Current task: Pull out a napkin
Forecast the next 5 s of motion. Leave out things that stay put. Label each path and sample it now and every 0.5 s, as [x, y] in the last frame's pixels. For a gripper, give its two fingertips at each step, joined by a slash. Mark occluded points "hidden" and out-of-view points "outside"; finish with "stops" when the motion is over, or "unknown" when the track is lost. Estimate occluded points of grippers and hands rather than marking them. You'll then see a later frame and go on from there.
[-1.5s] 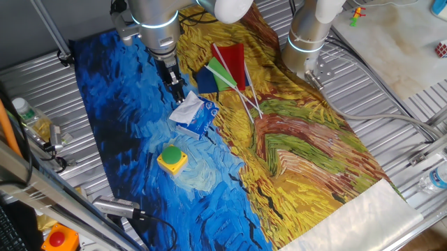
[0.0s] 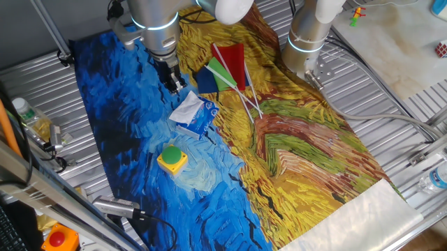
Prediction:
gripper: [173, 96]/[172, 94] [173, 95]/[173, 95] [173, 95]/[173, 95] [172, 93]/[172, 93] [169, 87]/[169, 87] [165, 81]/[165, 81] [163, 76]/[163, 76] [161, 70]/[161, 70] [160, 69]/[160, 69] [159, 65]/[159, 65] [159, 62]/[159, 62]

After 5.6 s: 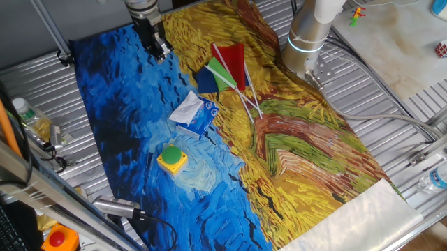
gripper: [159, 62]/[159, 62] [159, 62]/[159, 62] [159, 62]/[159, 62] [158, 62]/[158, 62] [160, 62]/[160, 62] [159, 62]/[159, 62] [160, 62]/[160, 62] [166, 68]/[162, 64] [168, 74]/[164, 71] [171, 83]/[167, 80] [175, 95]/[171, 91]

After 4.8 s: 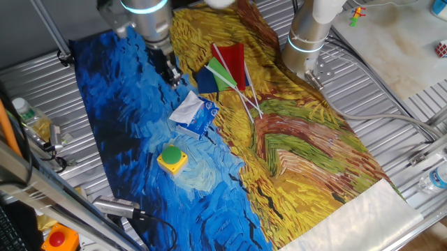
gripper: [173, 90]/[169, 86] [178, 100]/[174, 96] [181, 106]/[177, 103] [183, 108]/[180, 105] stops

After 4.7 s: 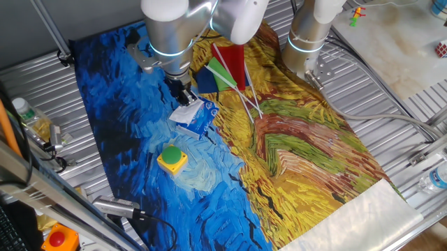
gripper: [183, 107]/[183, 107] [183, 107]/[183, 107] [183, 107]/[183, 107] [184, 108]/[182, 106] [186, 112]/[179, 105] [185, 114]/[178, 107] [185, 115]/[178, 109] stops

